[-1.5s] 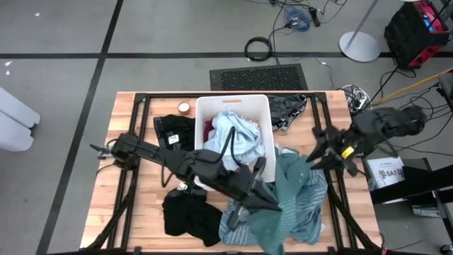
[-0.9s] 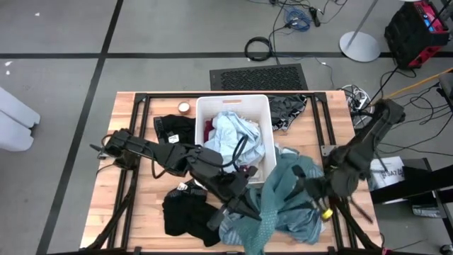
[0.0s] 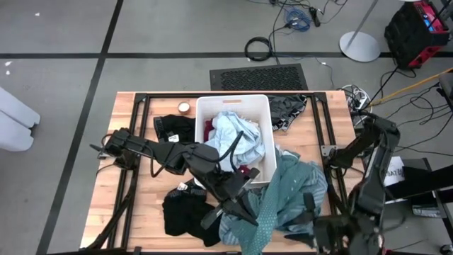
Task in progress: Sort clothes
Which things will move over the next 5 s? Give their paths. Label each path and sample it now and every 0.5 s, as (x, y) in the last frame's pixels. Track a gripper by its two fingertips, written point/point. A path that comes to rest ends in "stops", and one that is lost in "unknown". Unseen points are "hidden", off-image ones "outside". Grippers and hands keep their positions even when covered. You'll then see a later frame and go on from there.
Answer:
robot's left gripper: (256, 225)/(256, 226) (262, 220)/(261, 220) (262, 219)/(262, 220) (263, 218)/(262, 218) (262, 217)/(262, 217) (262, 217)/(262, 218) (264, 214)/(263, 214) (264, 211)/(264, 211) stops
robot's right gripper: (284, 235)/(282, 226) (263, 231)/(265, 223) (260, 223)/(264, 216) (261, 214)/(266, 207) (310, 228)/(313, 217) (312, 239)/(313, 229) (269, 232)/(269, 223) (274, 223)/(275, 214) (273, 216)/(275, 208) (273, 220)/(274, 211) (273, 215)/(273, 215)

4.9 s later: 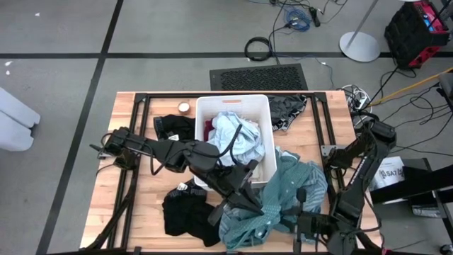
green dotted shirt: (270, 203) (276, 196) (282, 190) (285, 186) (284, 186) (282, 189) (282, 190) (282, 190) (285, 190) (284, 193) (280, 195)
robot's left gripper: (263, 212)/(263, 212) (268, 197)/(268, 197) (278, 171)/(278, 171) (285, 168)/(284, 169) (278, 188)/(277, 189) (274, 189)/(274, 189) (274, 189)/(274, 189) (273, 189)/(273, 190) (273, 189)/(273, 189) (276, 191)/(275, 192) (281, 197)/(281, 197)
robot's right gripper: (271, 216)/(271, 215) (301, 193)/(301, 193) (308, 166)/(308, 166) (315, 165)/(315, 165) (304, 197)/(303, 192) (301, 218)/(298, 201) (284, 210)/(286, 195) (283, 195)/(284, 192) (295, 199)/(295, 199) (291, 197)/(291, 195) (274, 198)/(276, 186)

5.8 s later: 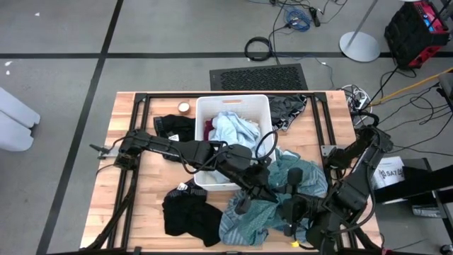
green dotted shirt: (277, 197) (275, 196) (275, 195) (280, 188) (297, 163) (280, 120) (236, 82) (222, 71) (229, 105) (225, 133) (221, 140)
robot's left gripper: (277, 200)/(277, 200) (275, 194)/(270, 205) (239, 163)/(239, 175) (215, 175)/(215, 187) (202, 184)/(202, 195) (207, 183)/(206, 194) (207, 186)/(205, 197) (201, 180)/(198, 191) (198, 170)/(196, 181) (199, 155)/(200, 166) (199, 149)/(201, 159)
robot's right gripper: (264, 199)/(265, 189) (264, 194)/(264, 193) (273, 192)/(273, 192) (284, 173)/(284, 173) (314, 126)/(314, 126) (319, 63)/(319, 63) (242, 19)/(242, 18) (227, 29)/(227, 29) (228, 76)/(228, 76) (214, 124)/(214, 124) (221, 136)/(221, 136)

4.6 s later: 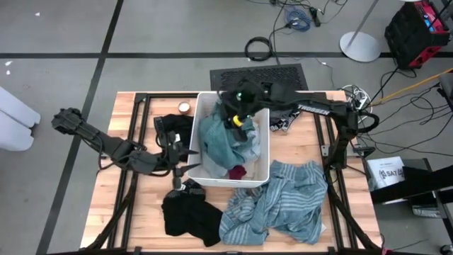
robot's left gripper: (200, 152)/(201, 163) (199, 149)/(201, 159) (201, 147)/(203, 158) (201, 147)/(203, 158) (202, 148)/(204, 159) (212, 154)/(213, 165) (227, 173)/(227, 185) (234, 197)/(233, 209) (239, 217)/(237, 228) (238, 218)/(236, 230) (237, 225)/(233, 236)
robot's right gripper: (216, 128)/(216, 128) (223, 137)/(223, 137) (234, 144)/(234, 138) (234, 132)/(234, 121) (262, 177)/(261, 166) (289, 227)/(289, 214) (283, 247)/(283, 235) (266, 238)/(265, 226) (257, 247)/(255, 235) (258, 242)/(258, 239) (265, 248)/(265, 248)

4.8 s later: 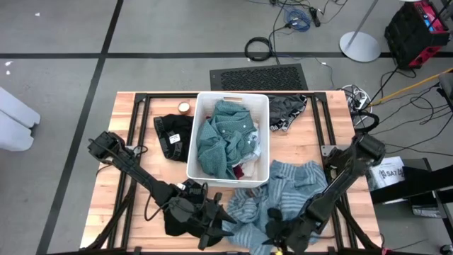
blue striped shirt: (277, 208) (278, 208) (279, 209) (280, 209) (280, 209) (279, 210) (278, 209) (278, 209) (268, 210) (257, 211) (246, 212)
robot's left gripper: (237, 224)/(234, 236) (237, 226)/(233, 237) (239, 226)/(236, 237) (241, 219)/(240, 230) (237, 218)/(236, 228) (233, 219)/(232, 229) (237, 229)/(233, 240) (238, 231)/(233, 242) (234, 240)/(226, 252) (242, 235)/(237, 248) (246, 218)/(245, 230)
robot's right gripper: (263, 244)/(263, 244) (275, 246)/(275, 246) (275, 241)/(275, 241) (268, 231)/(268, 231) (276, 229)/(275, 224) (307, 220)/(309, 214) (309, 232)/(311, 226) (308, 238)/(309, 235) (297, 232)/(297, 232) (270, 213)/(270, 213) (264, 212)/(264, 212)

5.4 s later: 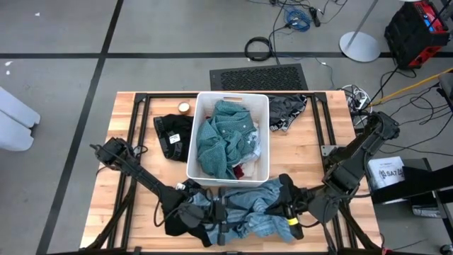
robot's left gripper: (247, 210)/(247, 223) (250, 206)/(250, 217) (250, 209)/(250, 210) (246, 207)/(246, 207) stops
robot's right gripper: (264, 212)/(264, 212) (257, 205)/(257, 205) (262, 208)/(261, 204) (289, 227)/(288, 219) outside/(280, 252) (284, 248)/(283, 241) (288, 243)/(286, 232) (282, 249)/(280, 239) (282, 237)/(281, 227) (282, 230)/(282, 229) (287, 221)/(287, 221)

